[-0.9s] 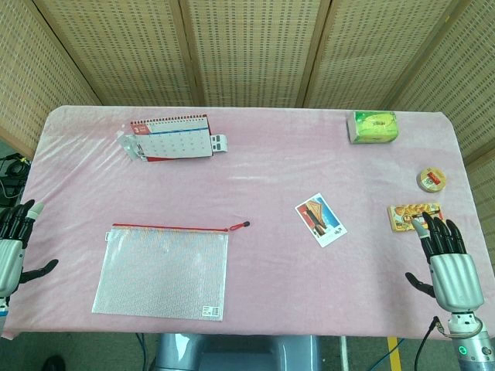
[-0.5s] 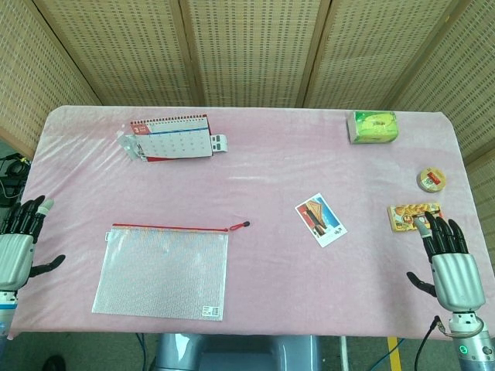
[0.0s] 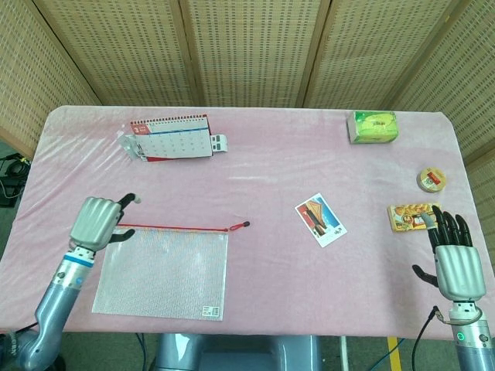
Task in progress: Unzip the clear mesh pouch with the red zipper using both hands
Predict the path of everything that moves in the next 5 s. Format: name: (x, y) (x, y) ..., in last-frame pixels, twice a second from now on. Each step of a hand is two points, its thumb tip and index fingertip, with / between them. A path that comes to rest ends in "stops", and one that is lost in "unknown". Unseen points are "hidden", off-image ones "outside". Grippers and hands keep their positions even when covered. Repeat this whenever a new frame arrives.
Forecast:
clear mesh pouch with red zipper: (164, 272) (164, 272) (164, 272) (164, 272) (164, 272) (164, 272) (169, 268) (181, 260) (193, 253) (201, 248) (206, 247)
left robot hand: (134, 231)/(139, 201) (203, 225)/(209, 204) (228, 225)/(233, 212) (233, 229)/(239, 218) (236, 230)/(241, 222) (236, 229)/(239, 223) (238, 220)/(239, 216) (242, 209)/(241, 205) (249, 206)/(248, 202) (255, 204)/(254, 201) (260, 205)/(260, 201)
right robot hand: (413, 266)/(423, 214) (418, 262)/(429, 209) (422, 260)/(433, 207) (425, 259)/(436, 207) (426, 259)/(438, 207) (425, 260)/(437, 207) (416, 261)/(427, 209) (381, 260)/(385, 208) (327, 253)/(326, 213) (285, 242)/(284, 209) (262, 230)/(265, 202)

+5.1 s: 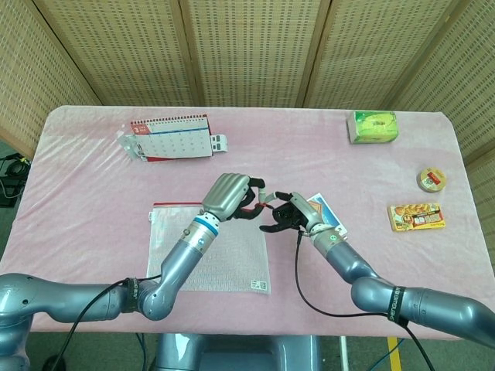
clear mesh pouch with red zipper: (207, 247) (213, 247) (217, 245) (219, 243) (219, 242) (222, 239) (231, 228) (239, 218) (243, 214) (238, 215) (223, 218)
left robot hand: (262, 206)/(262, 202) (267, 209)/(268, 204) (267, 215)/(270, 206) (263, 207)/(265, 201) (253, 198)/(251, 194) (238, 192)/(237, 187) (207, 178)/(205, 174) (175, 168)/(174, 164) (156, 165)/(154, 161) (154, 168)/(150, 151) (148, 182)/(138, 126)
right robot hand: (260, 228)/(264, 201) (254, 223)/(262, 202) (258, 215)/(266, 204) (260, 211)/(265, 204) (258, 212)/(265, 207) (262, 207)/(269, 203) (275, 194)/(282, 191) (287, 185)/(295, 181) (295, 181)/(303, 178) (298, 184)/(309, 170) (312, 196)/(326, 147)

